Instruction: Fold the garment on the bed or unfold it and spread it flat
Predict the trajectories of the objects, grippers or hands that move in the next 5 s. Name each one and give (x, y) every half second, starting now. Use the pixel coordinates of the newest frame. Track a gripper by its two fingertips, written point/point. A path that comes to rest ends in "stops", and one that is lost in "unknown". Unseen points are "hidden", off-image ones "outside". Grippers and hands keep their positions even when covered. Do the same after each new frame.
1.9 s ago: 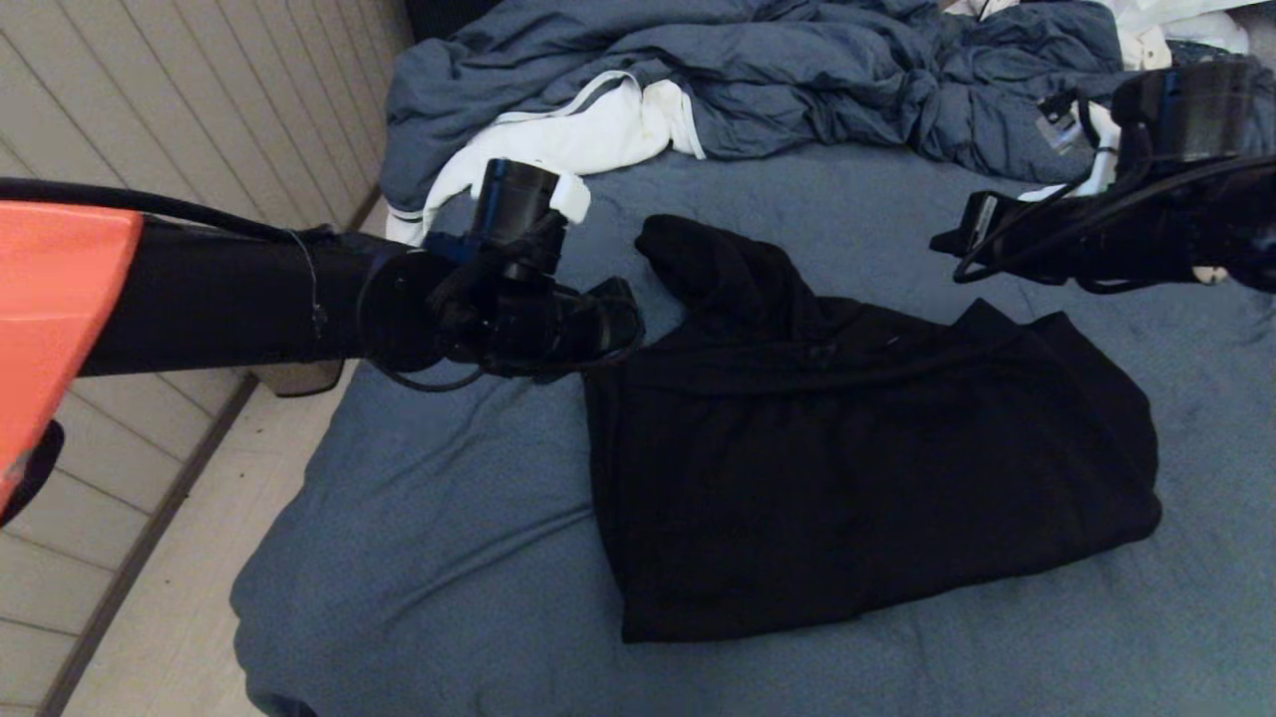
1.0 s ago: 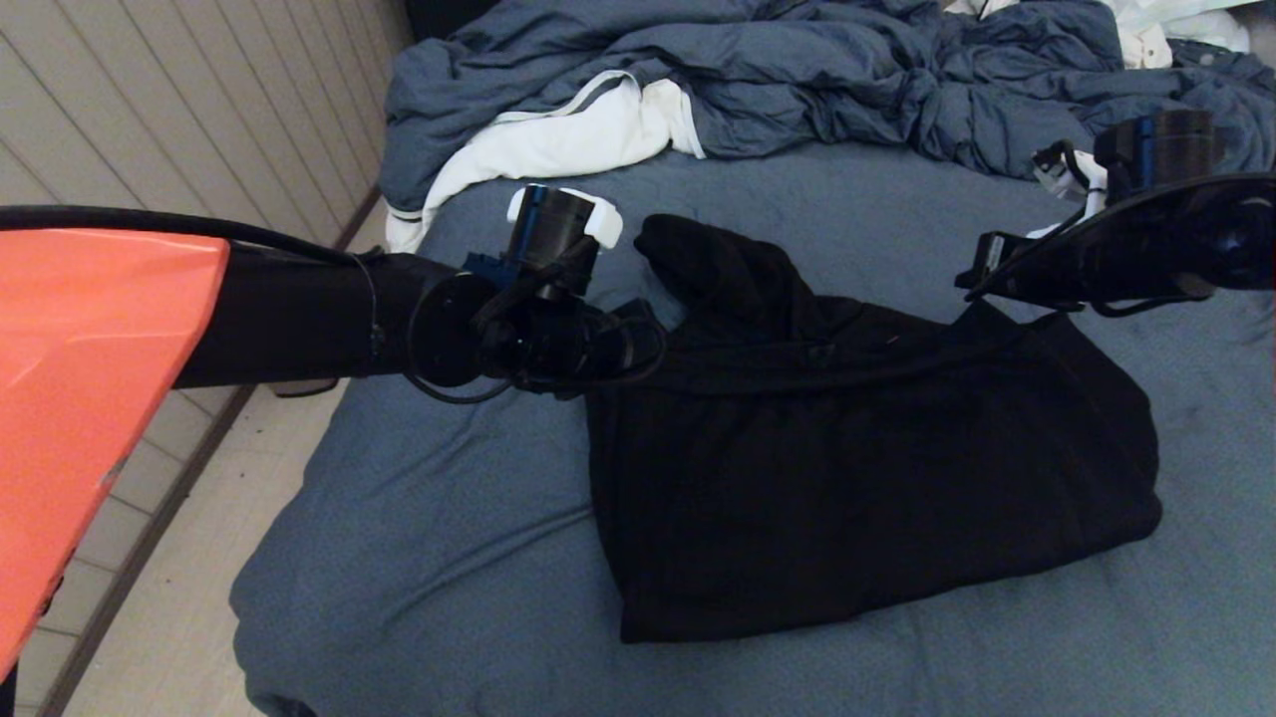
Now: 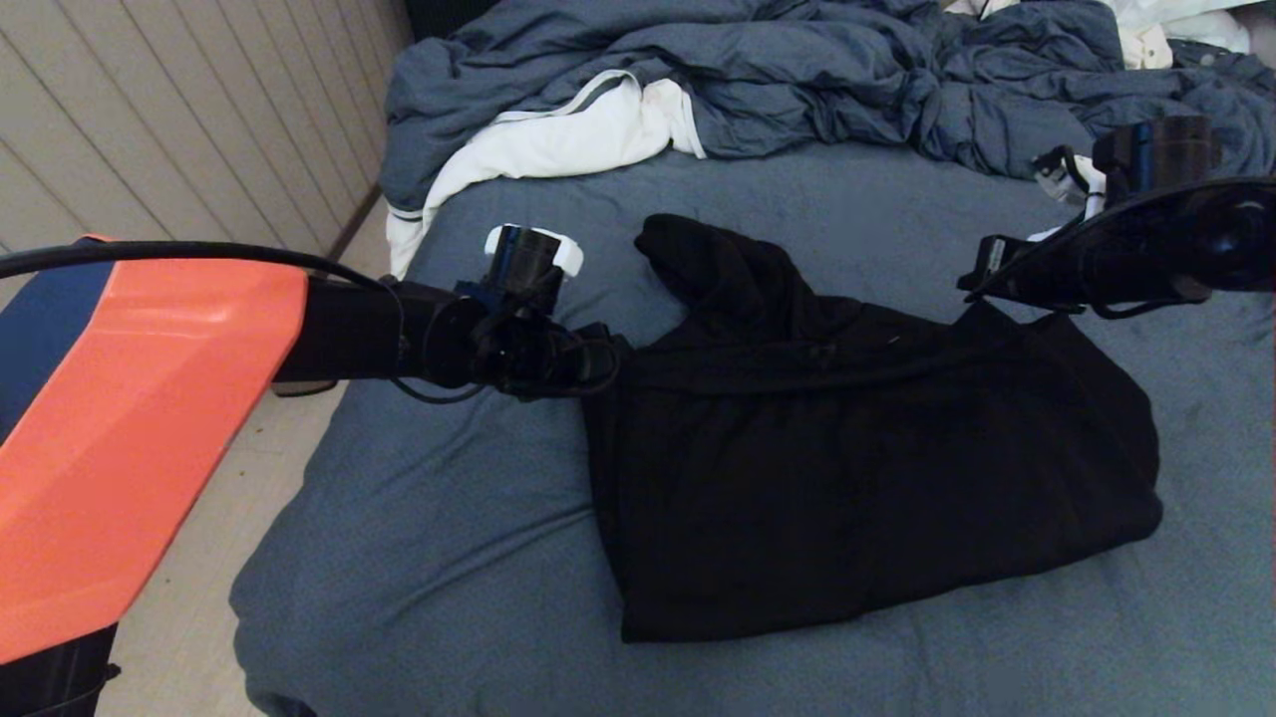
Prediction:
black hoodie: (853, 450) (855, 450) (856, 450) (843, 448) (801, 443) (754, 438) (689, 435) stops
robot's left gripper: (567, 376)/(640, 351) (605, 418)/(684, 396) (623, 424)/(688, 404) (650, 406)/(655, 404) (621, 405)/(627, 403) (525, 373)/(531, 370) (466, 384)/(471, 381) (445, 386)/(487, 362) (401, 336)/(465, 301) (440, 311)/(490, 285) (478, 322)/(480, 322)
robot's right gripper: (973, 282)/(976, 282) (973, 281)/(976, 282) (971, 284)/(973, 284) (971, 284)/(974, 284) (972, 283)/(974, 283) (972, 283)/(974, 284) (972, 282)/(974, 283) (973, 281)/(976, 282) (975, 279)/(978, 280) (970, 282)/(973, 283) (925, 301)/(928, 301)

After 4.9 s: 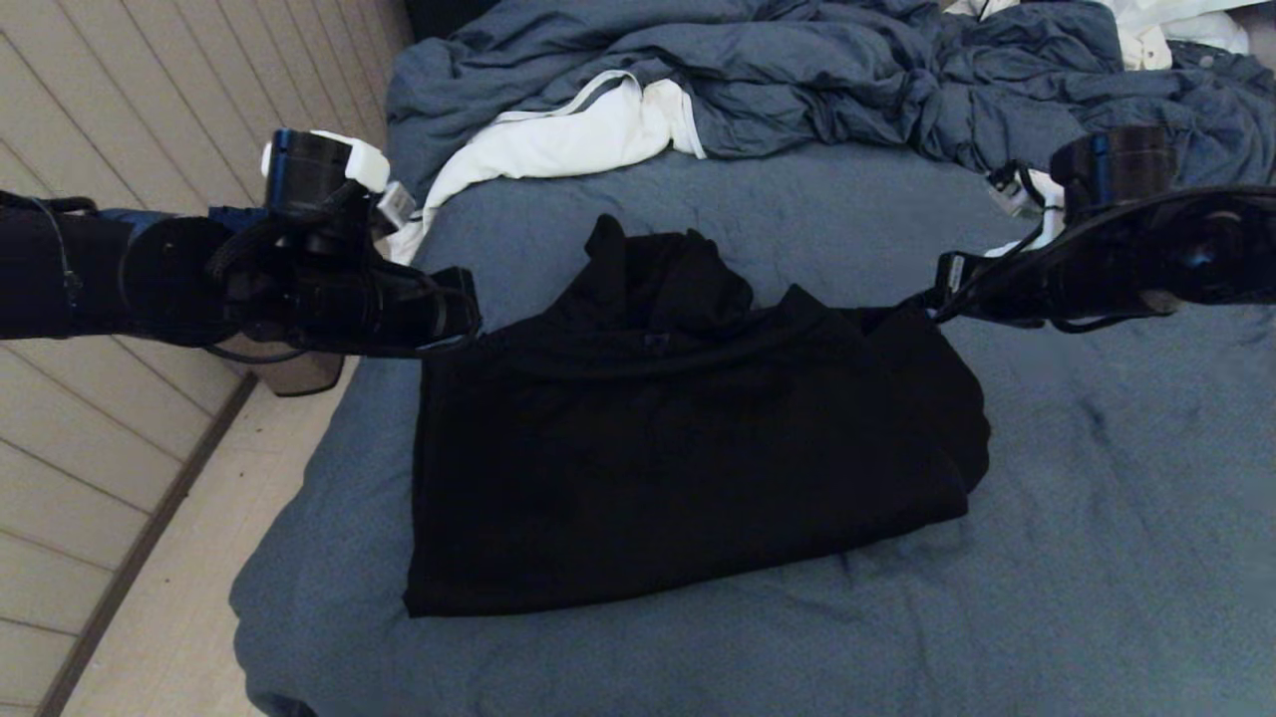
robot's left gripper: (480, 317)/(482, 316) (461, 319)/(468, 317) (439, 324)/(491, 308) (432, 326)/(502, 305) (428, 326)/(505, 302) (427, 325)/(507, 300) (427, 325)/(507, 299) (427, 325)/(508, 299) (428, 324)/(509, 298) stops
robot's right gripper: (932, 297)/(935, 298) (883, 309)/(885, 309) (856, 303)/(858, 304) (862, 294)/(864, 294) (866, 287)/(868, 288) (865, 286)/(868, 287) (865, 286)/(868, 287) (865, 288)/(867, 288) (857, 291)/(859, 291) (876, 271)/(903, 282) (855, 282)/(904, 300)

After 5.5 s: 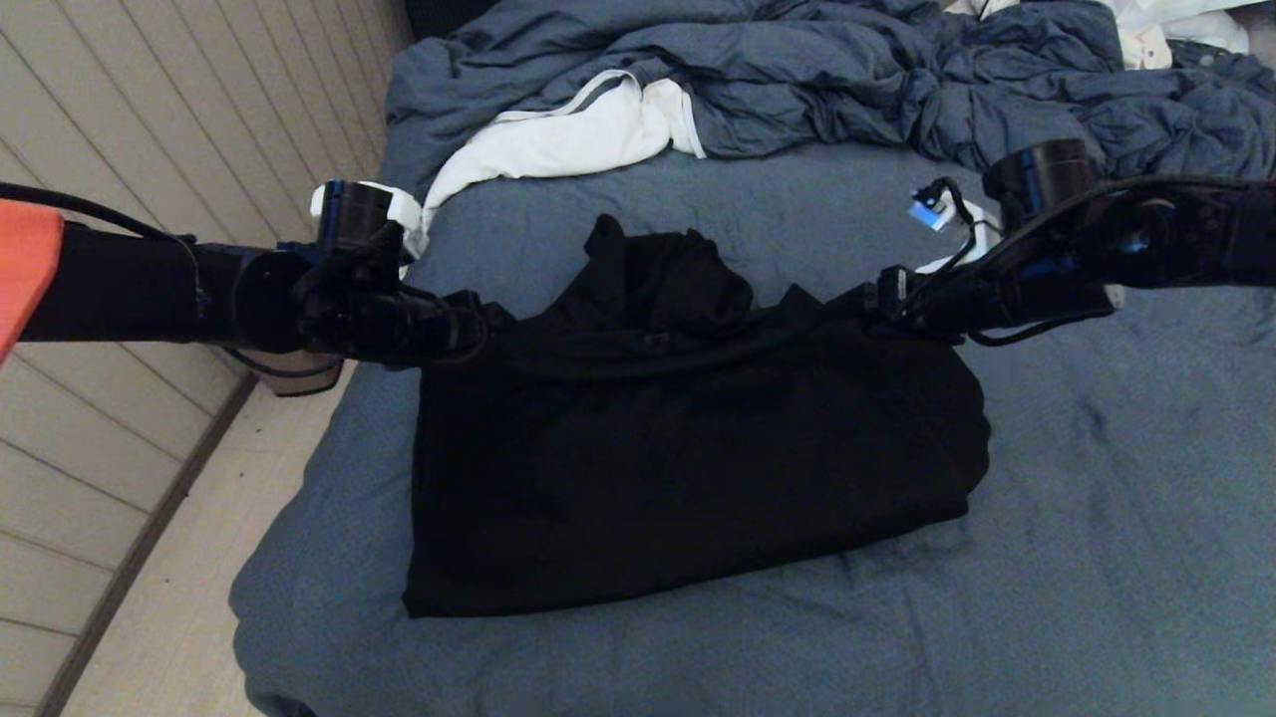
black hoodie: (680, 434) (680, 434) (680, 434) (680, 434) (680, 434) (680, 434) (681, 433) (686, 438) (694, 454) (701, 474) (706, 490)
robot's left gripper: (446, 346)/(524, 321) (457, 354)/(534, 328) (484, 373)/(563, 351) (488, 370)/(566, 348) (506, 369)/(549, 357) (525, 359)/(527, 359) (528, 358)/(529, 357) (502, 382)/(504, 381) (461, 479)/(463, 479) (429, 564)/(431, 564) (440, 636)/(447, 637)
robot's right gripper: (825, 312)/(880, 330) (811, 325)/(869, 342) (805, 333)/(864, 351) (799, 337)/(858, 355) (808, 338)/(846, 349) (827, 338)/(830, 338) (835, 329)/(837, 330) (871, 339)/(873, 339) (947, 430)/(950, 430) (998, 542)/(1001, 541) (1017, 590)/(1020, 588)

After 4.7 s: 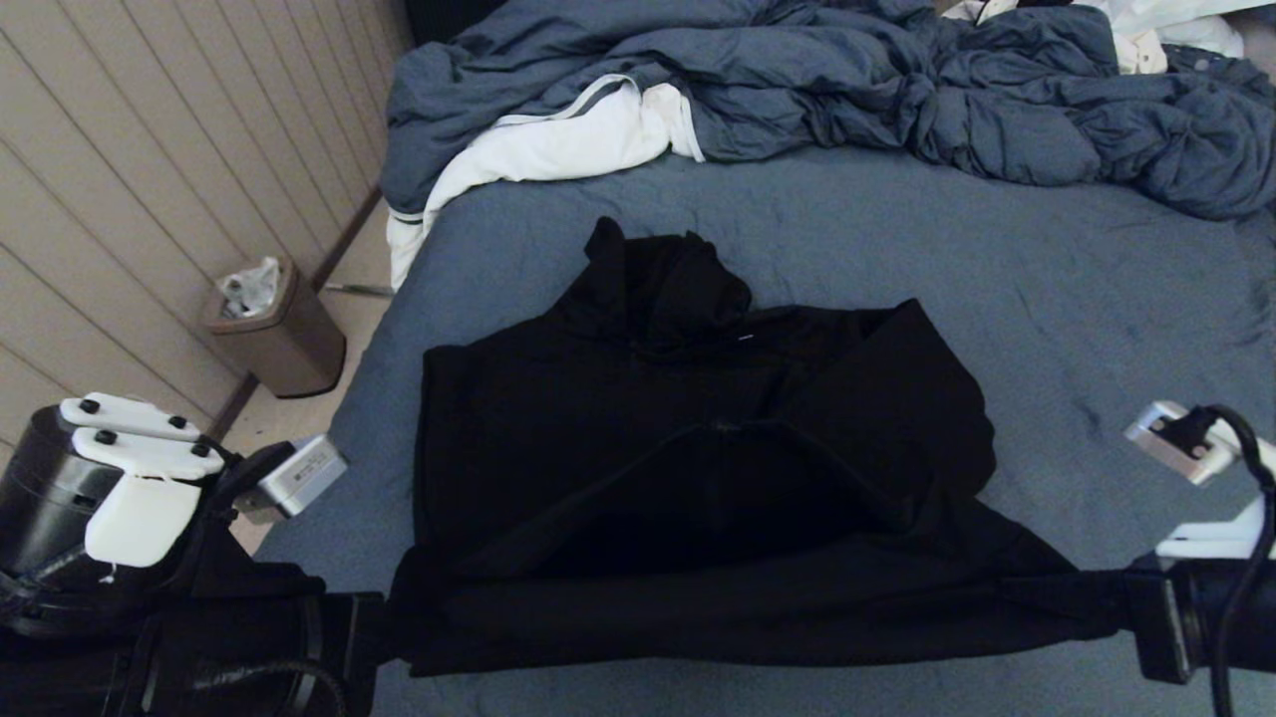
black hoodie: (704, 484) (708, 496) (711, 508) (711, 518) (710, 521) stops
robot's left gripper: (439, 619)/(441, 619) (417, 643)/(459, 646) (402, 604)/(487, 608) (469, 523)/(570, 514) (565, 503)/(676, 500) (665, 535)/(713, 541) (739, 604)/(742, 605) (738, 623)/(741, 623) (735, 663)/(738, 664) (688, 547)/(691, 547) (573, 404)/(575, 404)
robot's right gripper: (1008, 579)/(1011, 577) (1027, 610)/(1030, 608) (1040, 680)/(1043, 678) outside outside outside outside outside/(1048, 689) (1021, 697)/(1072, 645) (985, 583)/(1048, 550) (876, 439)/(943, 437)

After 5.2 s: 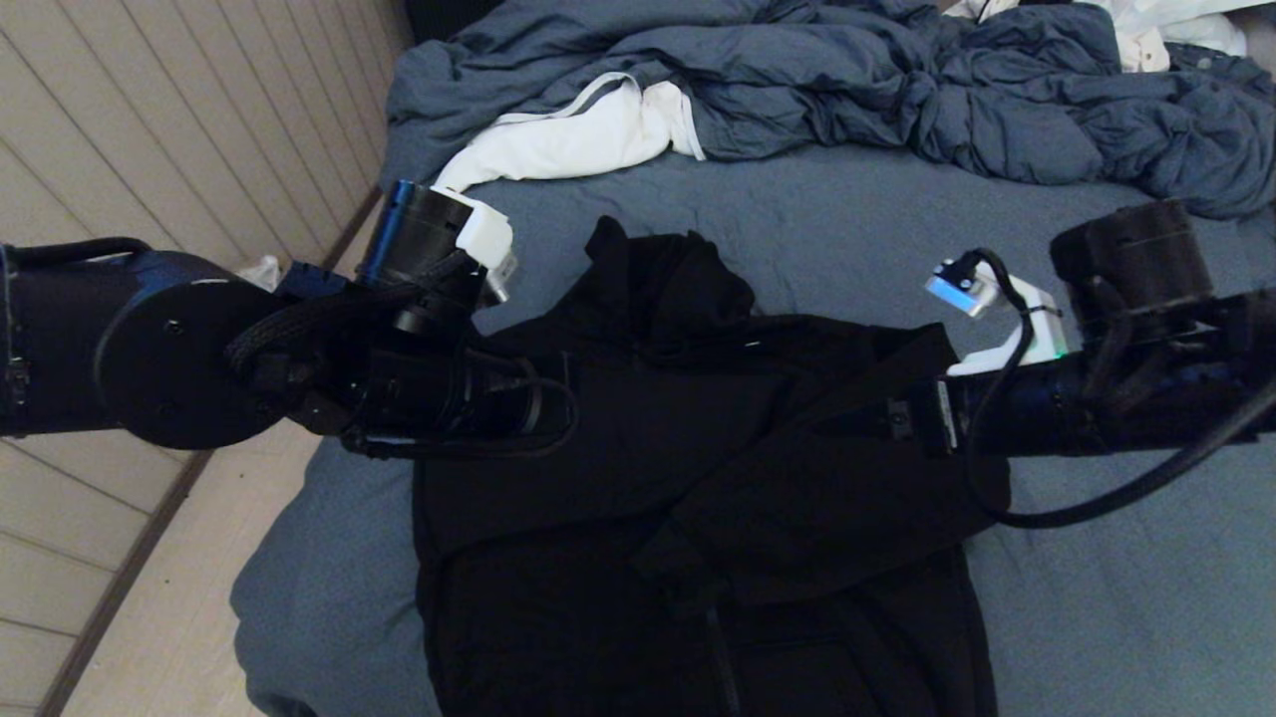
robot's left gripper: (578, 403)/(580, 403) (596, 414)/(598, 414) (612, 432)/(614, 431) (616, 437)/(618, 437) (625, 450)/(628, 450) (631, 456)/(633, 456) (638, 465)/(641, 465) stops
robot's right gripper: (825, 426)/(894, 422) (748, 432)/(822, 418) (753, 439)/(790, 430) (767, 439)/(769, 439) (732, 495)/(735, 494) (712, 543)/(715, 540) (673, 566)/(722, 529) (684, 576)/(752, 519) (672, 592)/(745, 526) stops

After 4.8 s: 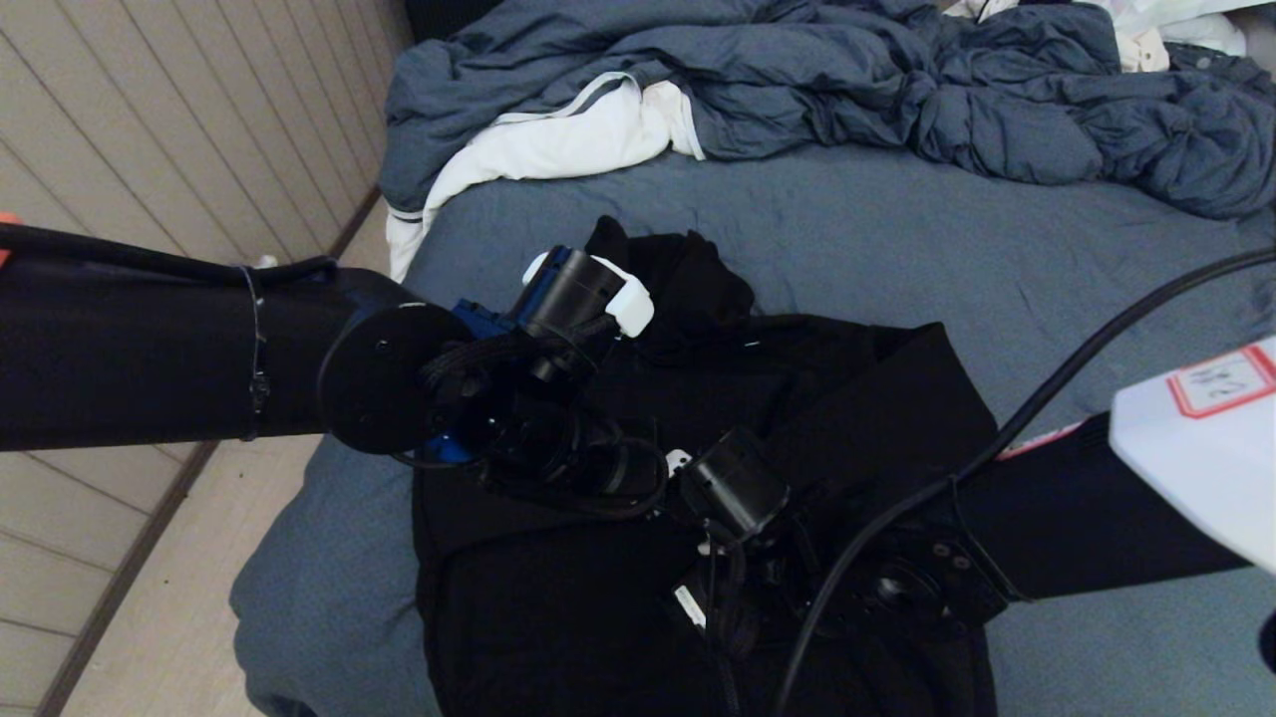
robot's right gripper: (676, 595)/(746, 532) (678, 595)/(751, 529) (677, 594)/(750, 527) (697, 579)/(734, 544) (692, 584)/(739, 539) (682, 579)/(747, 520) (680, 587)/(751, 521) (680, 591)/(752, 522) stops

